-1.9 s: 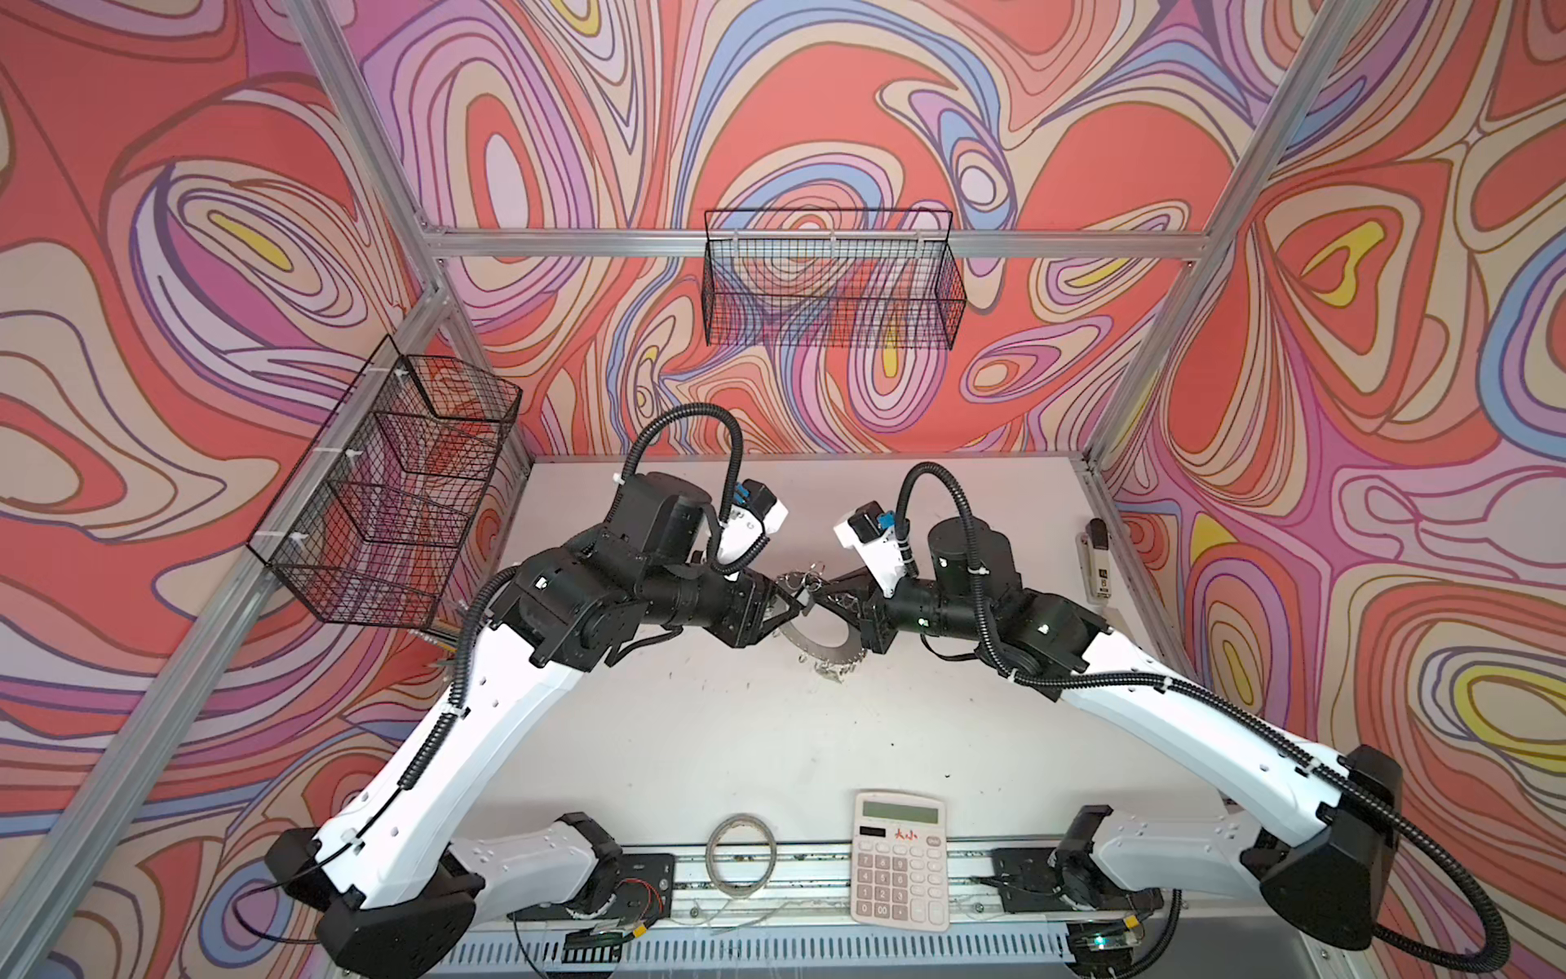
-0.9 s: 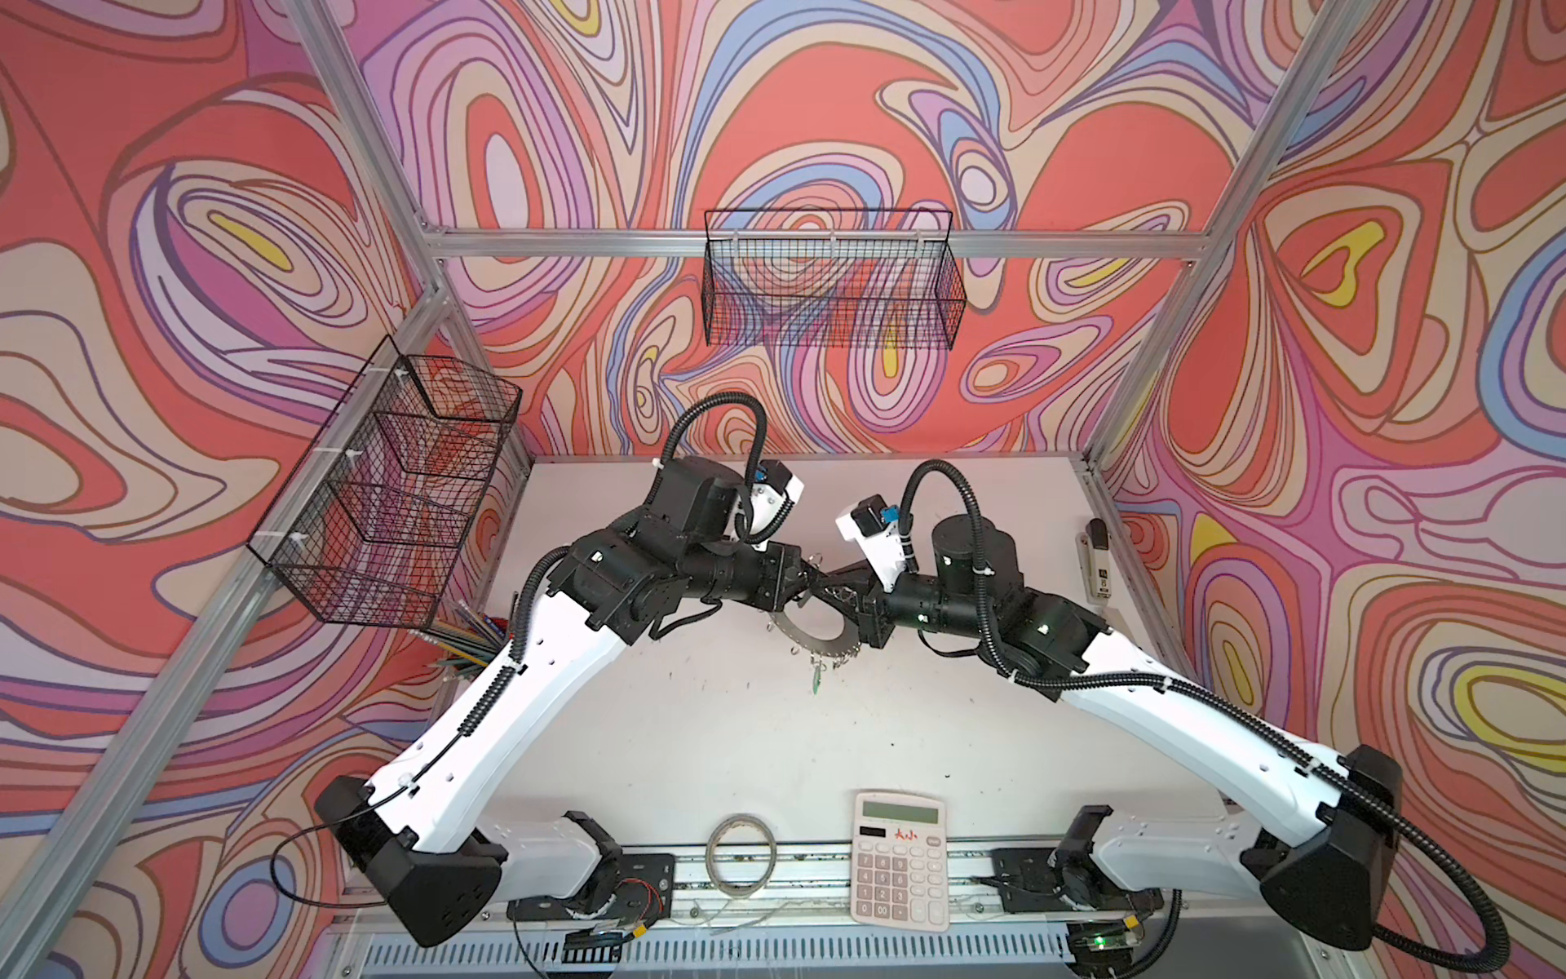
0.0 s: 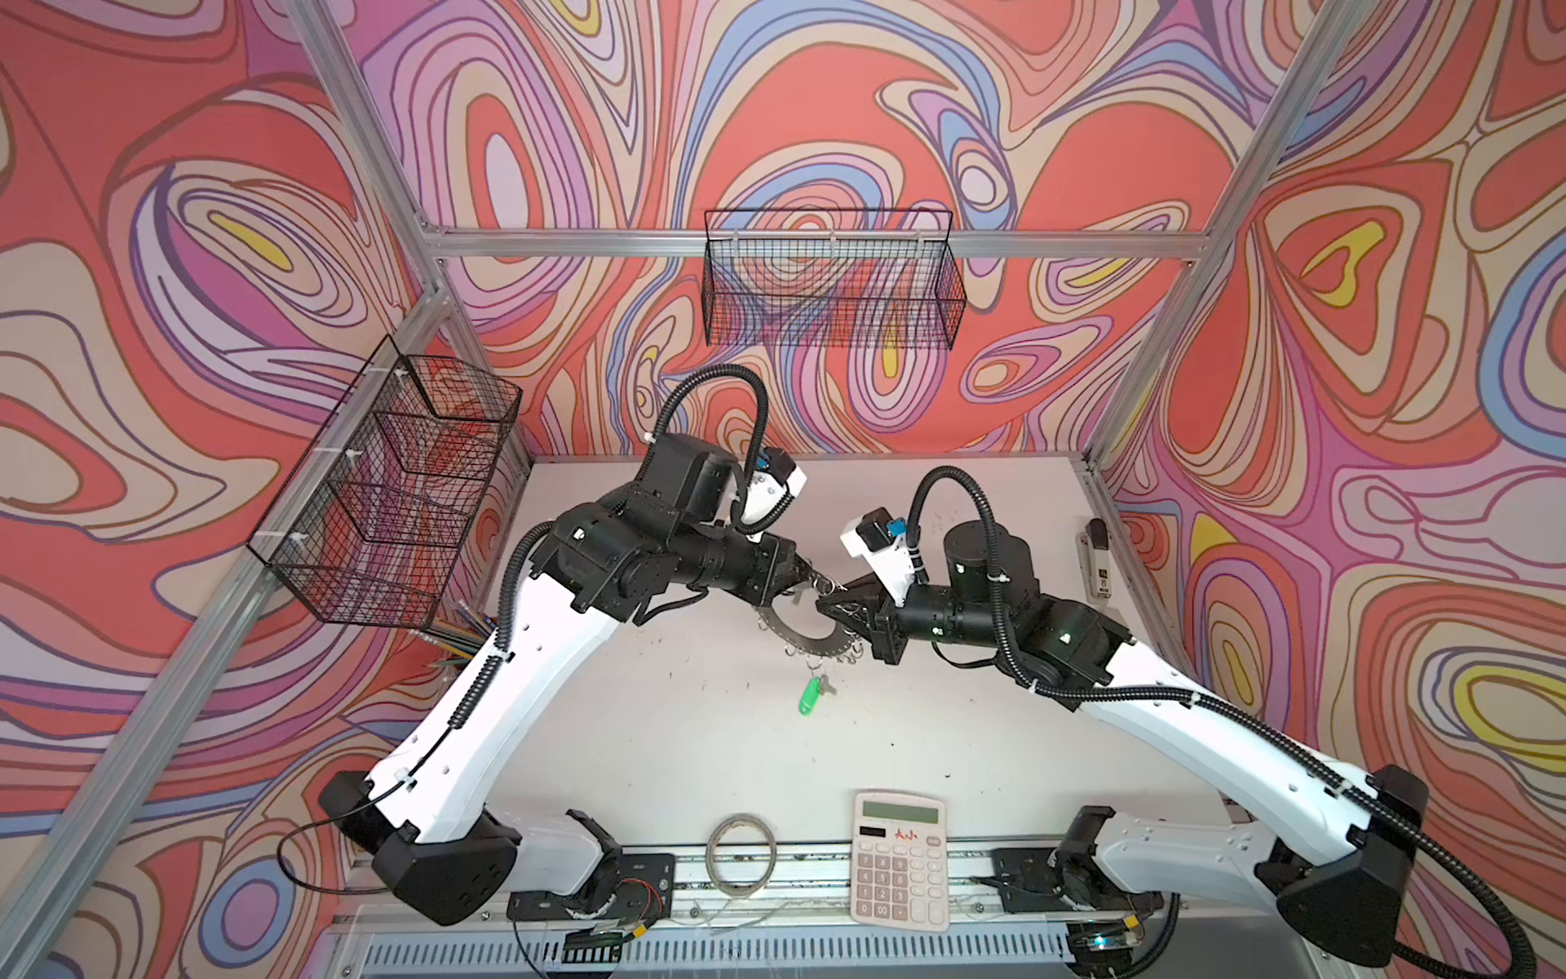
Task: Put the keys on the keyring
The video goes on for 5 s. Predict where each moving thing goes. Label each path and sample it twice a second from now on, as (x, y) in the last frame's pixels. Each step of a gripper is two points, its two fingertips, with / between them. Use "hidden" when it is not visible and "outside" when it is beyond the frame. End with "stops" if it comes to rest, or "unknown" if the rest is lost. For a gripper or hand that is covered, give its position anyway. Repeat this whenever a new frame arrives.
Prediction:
key with green tag: (815, 693) (828, 667) (829, 672) (818, 674) (812, 668) (807, 665) (795, 663) (787, 657) (814, 656) (808, 645) (775, 650)
robot's left gripper: (809, 573)/(809, 573) (809, 568)/(821, 573) (744, 548)/(770, 553) (759, 568)/(771, 568) (790, 572)/(802, 570) (797, 561)/(808, 559) (808, 561)/(811, 561) (806, 556)/(808, 555) stops
robot's right gripper: (819, 603)/(820, 602) (830, 595)/(831, 595) (827, 607)/(827, 606) (819, 602)/(819, 601) (816, 593)/(816, 592) (818, 592)/(818, 591) (817, 593)/(818, 593) (817, 590)/(817, 590) (817, 591)/(817, 591) (818, 571)/(839, 544) (800, 573)/(824, 542)

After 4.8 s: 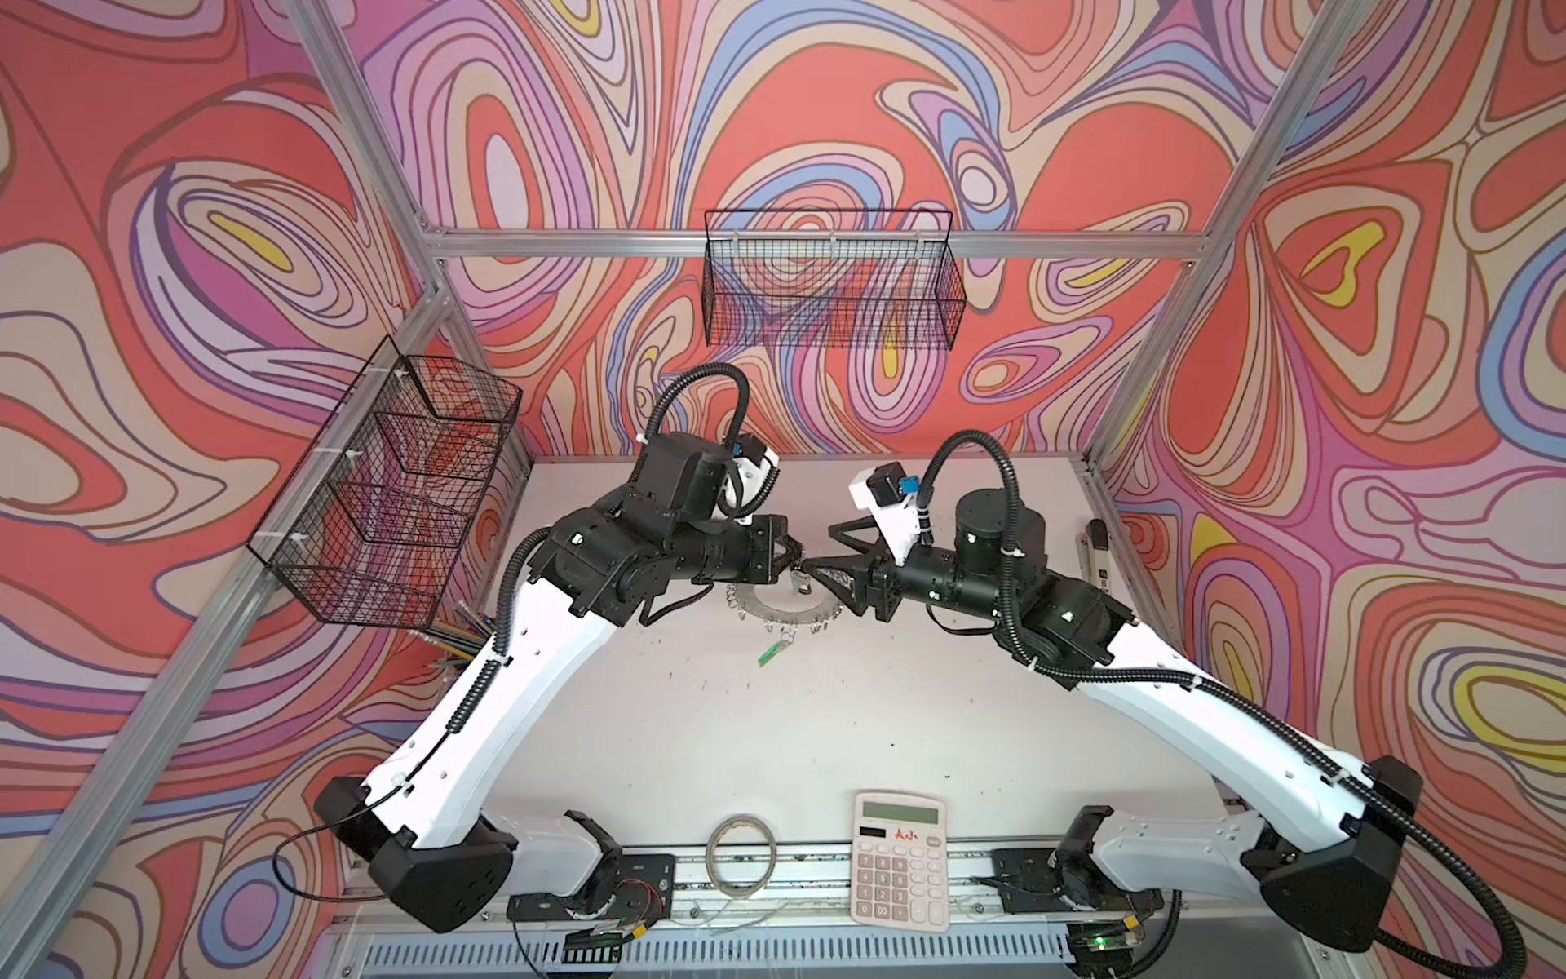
large metal keyring disc: (786, 600) (792, 596) (800, 595) (808, 593) (820, 590) (812, 608) (805, 627) (811, 629) (810, 641) (818, 661) (824, 660)
key with green tag: (773, 651) (778, 648) (790, 643) (808, 636) (800, 609) (803, 633) (805, 656) (823, 664) (837, 674) (829, 703) (819, 704)
key with black tag: (800, 583) (798, 577) (795, 577) (791, 579) (798, 575) (795, 591) (793, 607) (781, 625) (794, 633) (805, 636) (817, 636)
robot's left gripper: (799, 550)/(799, 550) (799, 551)/(799, 551) (802, 547)/(802, 547) (803, 544)/(803, 544) (805, 549)/(805, 549) (797, 567)/(797, 567) (790, 584)/(790, 584) (788, 591)/(788, 591) (808, 601)/(808, 601) (821, 616)/(821, 616) (829, 614)/(829, 614)
robot's right gripper: (805, 565)/(828, 535) (797, 577)/(822, 545) (789, 562)/(812, 537) (803, 557)/(819, 542) (811, 557)/(811, 557) (806, 572)/(806, 572) (799, 588)/(799, 588) (798, 582)/(809, 568) (821, 585)/(842, 557) (823, 622)/(842, 594) (833, 632)/(855, 600)

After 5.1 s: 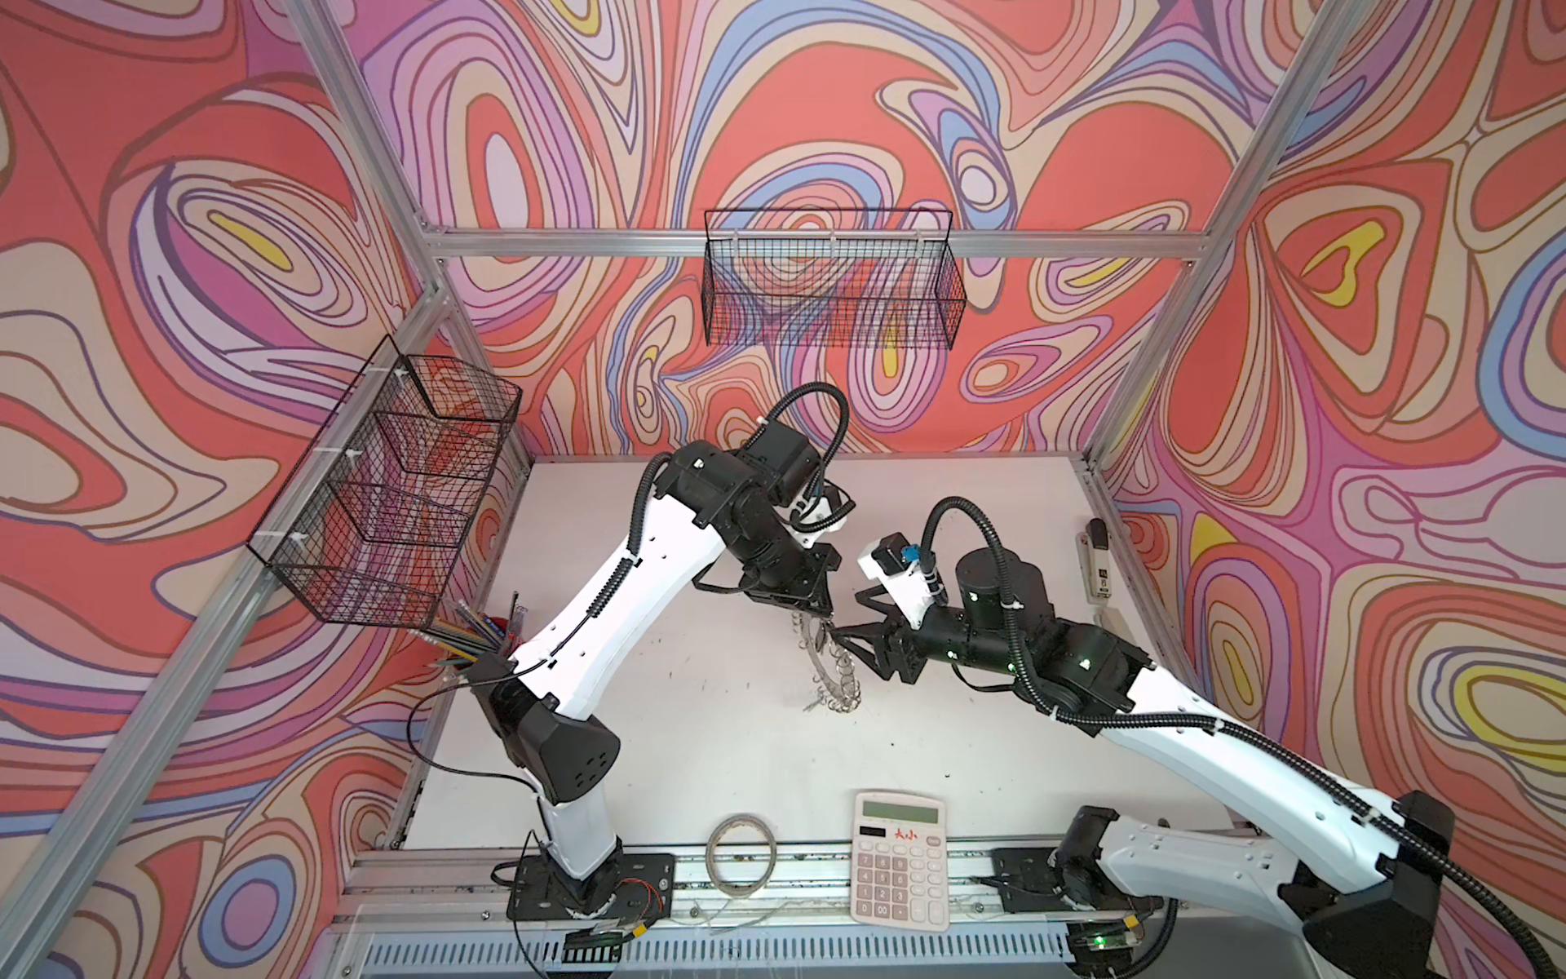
large metal keyring disc: (825, 658) (823, 649) (822, 645) (822, 646) (822, 639) (822, 634) (821, 632) (814, 623) (801, 611) (796, 621) (794, 626)
key with green tag: (817, 702) (817, 709) (818, 713) (837, 698) (825, 691) (816, 684) (821, 680) (813, 668) (793, 633) (767, 653) (757, 662)
key with black tag: (820, 636) (818, 635) (822, 634) (825, 634) (821, 626) (819, 618) (824, 610) (818, 606) (800, 610) stops
robot's left gripper: (828, 612)/(828, 612) (829, 608)/(829, 608) (828, 608)/(828, 608) (817, 607)/(834, 609) (794, 603)/(811, 605) (813, 598)/(826, 597) (824, 589)/(831, 588) (825, 578)/(825, 578) (812, 574)/(812, 574) (813, 593)/(813, 593) (814, 593)/(814, 593)
robot's right gripper: (833, 634)/(856, 601) (831, 646)/(842, 631) (833, 642)/(834, 641) (832, 645)/(832, 645) (825, 638)/(826, 637) (827, 629)/(828, 628) (828, 627)/(828, 626) (825, 617)/(825, 616) (804, 625)/(824, 603) (808, 607)/(831, 587) (809, 607)/(836, 586)

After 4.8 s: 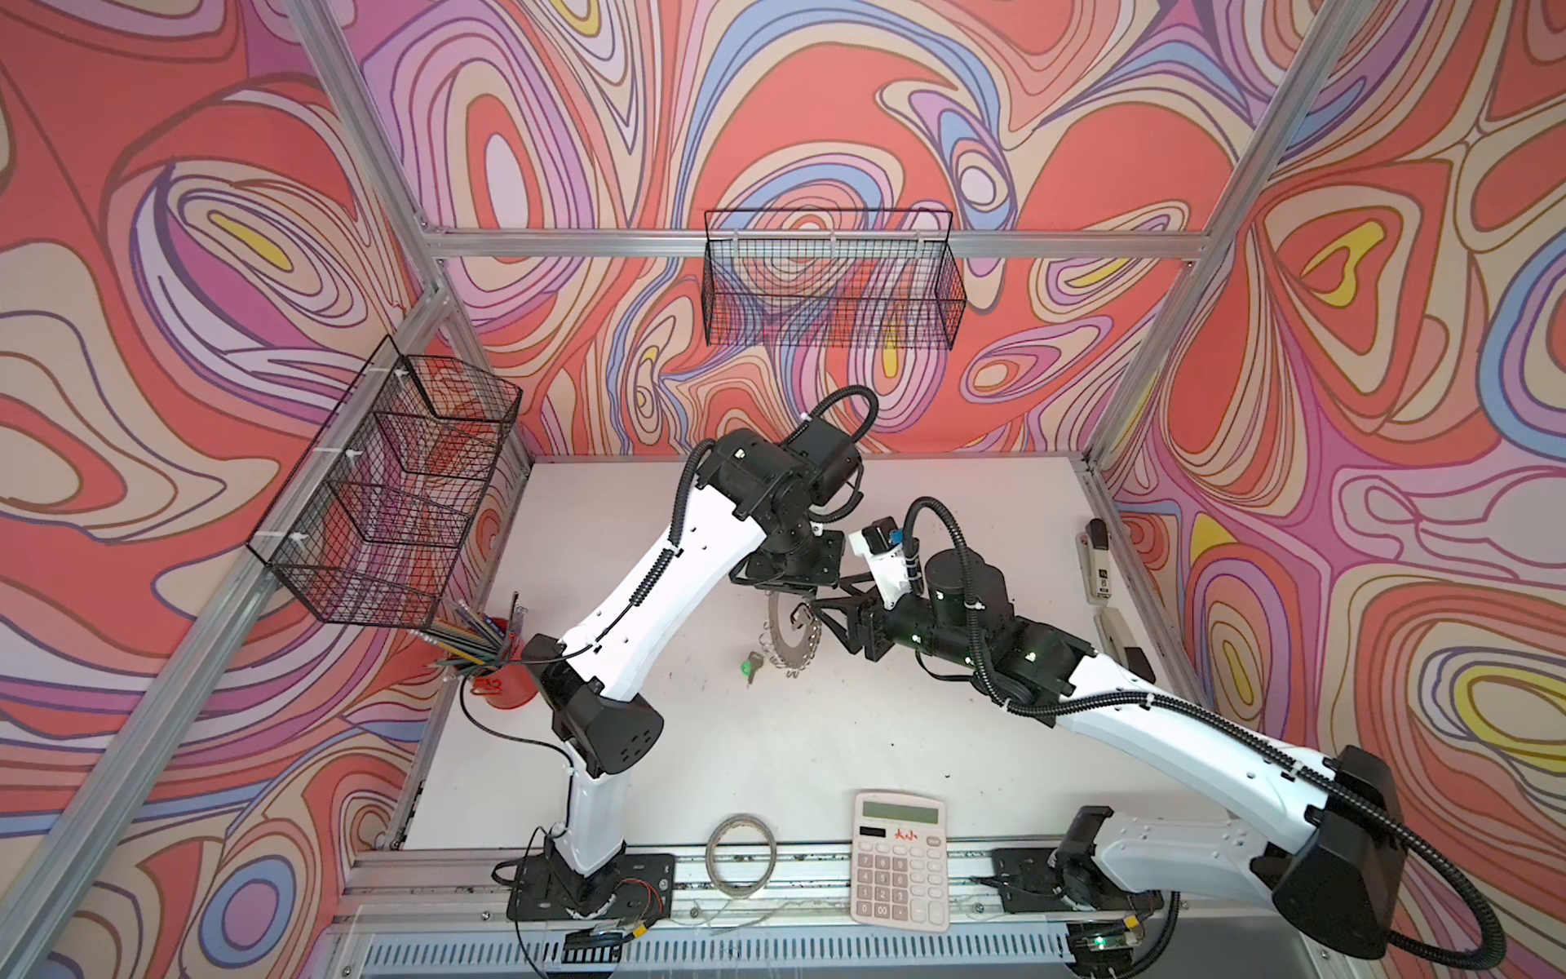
key with green tag: (751, 666) (765, 657) (778, 649) (800, 640) (788, 641) (807, 656) (818, 684) (832, 665) (831, 686) (822, 696) (798, 681)
robot's left gripper: (814, 592)/(814, 592) (810, 596)/(810, 596) (813, 582)/(813, 582) (812, 583)/(812, 583) (806, 593)/(806, 593) (810, 608)/(810, 608) (815, 610)/(815, 610) (821, 602)/(821, 602) (821, 610)/(821, 610) (822, 620)/(822, 620) (752, 572)/(781, 571)
robot's right gripper: (812, 606)/(838, 585) (801, 607)/(827, 587) (809, 592)/(825, 581) (825, 592)/(836, 584) (832, 601)/(849, 586) (824, 622)/(846, 594) (814, 624)/(832, 600) (828, 614)/(830, 613) (825, 622)/(825, 621) (824, 631)/(824, 631) (834, 596)/(834, 596)

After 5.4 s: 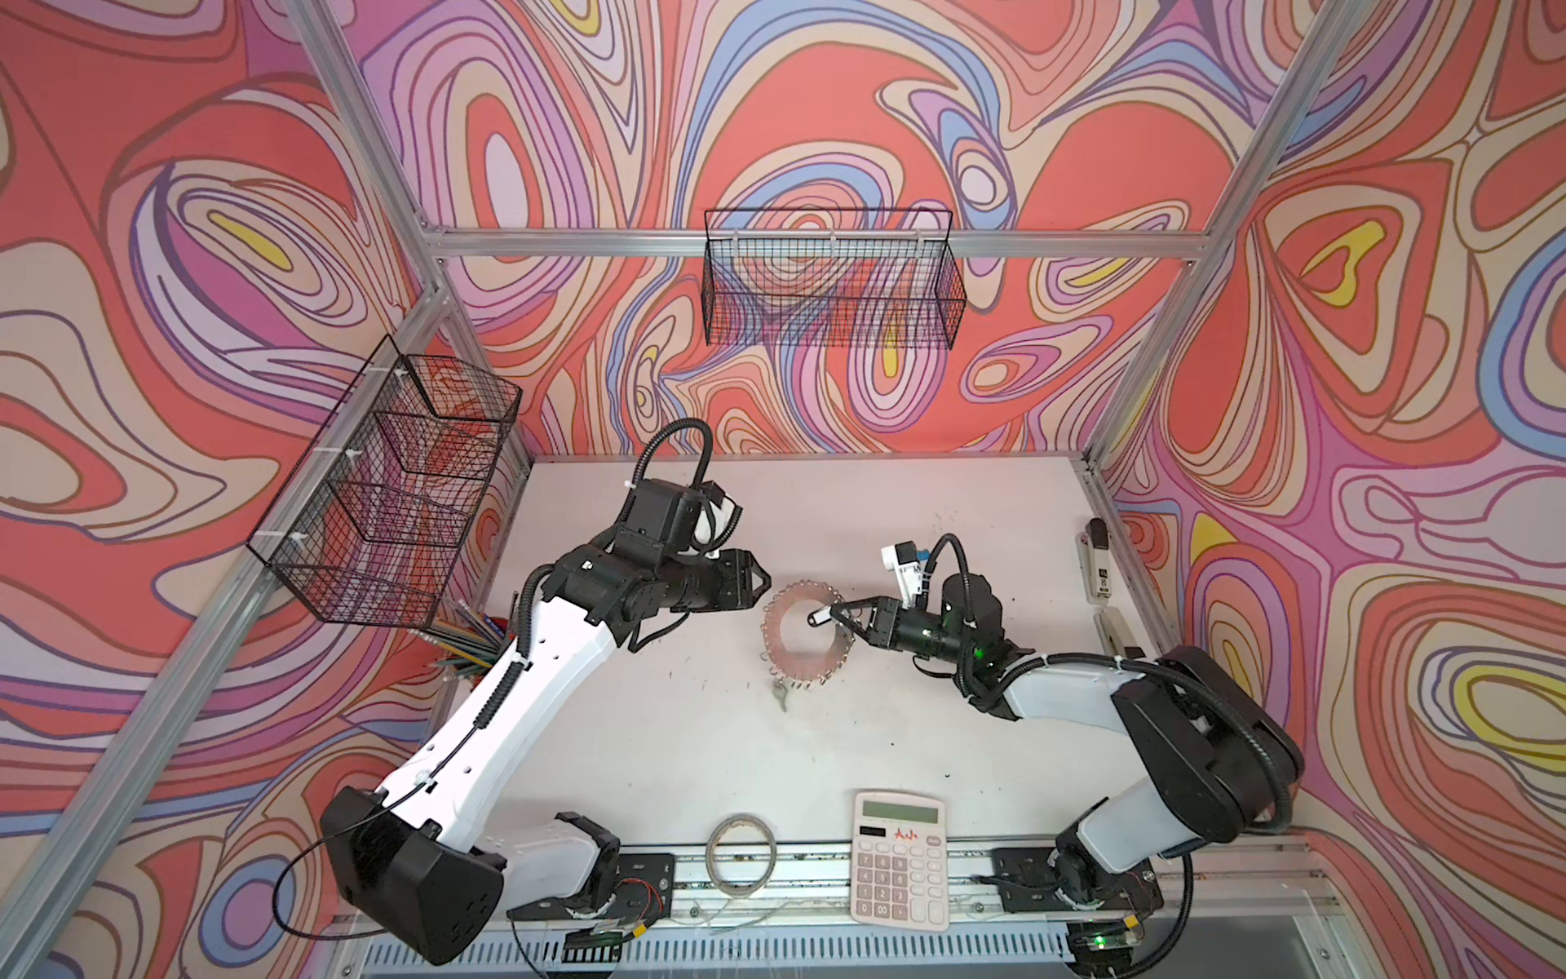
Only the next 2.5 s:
key with green tag: (780, 693) (786, 675) (788, 668) stops
robot's left gripper: (742, 585)/(769, 582) (743, 596)/(768, 592) (745, 591)/(770, 587) (731, 586)/(765, 581) (643, 587)/(706, 590) (601, 603)/(662, 604)
robot's right gripper: (832, 610)/(832, 610) (844, 606)/(844, 606) (848, 592)/(853, 596) (875, 579)/(901, 587) (951, 505)/(1014, 506) (989, 581)/(1048, 587)

